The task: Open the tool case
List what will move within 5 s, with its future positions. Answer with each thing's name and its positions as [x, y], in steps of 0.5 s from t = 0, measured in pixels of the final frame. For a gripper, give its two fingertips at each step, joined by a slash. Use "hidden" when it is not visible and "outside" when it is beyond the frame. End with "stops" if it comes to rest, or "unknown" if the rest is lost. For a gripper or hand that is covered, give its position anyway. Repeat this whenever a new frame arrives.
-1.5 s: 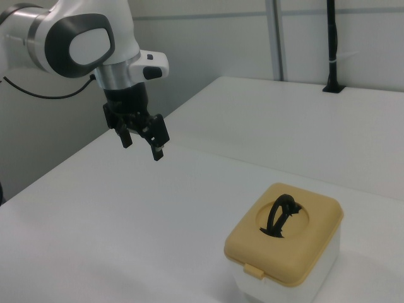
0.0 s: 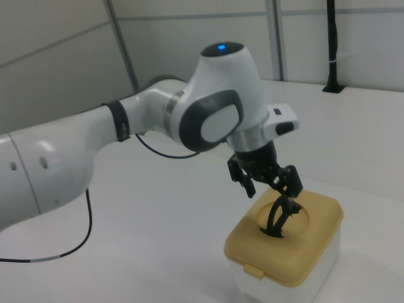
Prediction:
tan lid with black handle: [284, 232] [284, 232] [284, 231] [281, 223] [279, 216] [210, 188] [179, 198] [169, 214] [178, 223] [180, 225] [181, 226]
gripper: [290, 206]/[255, 197] [295, 215]/[262, 206] [288, 217]/[274, 214] [284, 217]/[281, 216] [276, 198]/[273, 198] [210, 171]/[208, 171] [159, 183]/[156, 183] [171, 202]/[169, 202] [176, 211]/[174, 211] [183, 209]/[174, 208] [192, 189]/[170, 184]

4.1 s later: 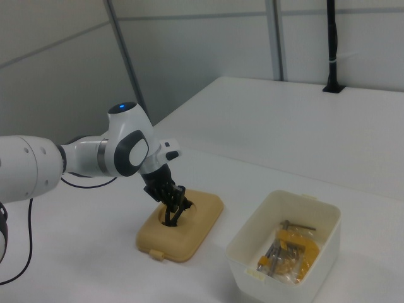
gripper: [176, 211]/[174, 211] [186, 207]/[173, 204] [191, 186]/[166, 181] [185, 162]/[158, 157] [165, 155]/[138, 150] [183, 168]/[156, 156] [186, 177]/[159, 165] stops

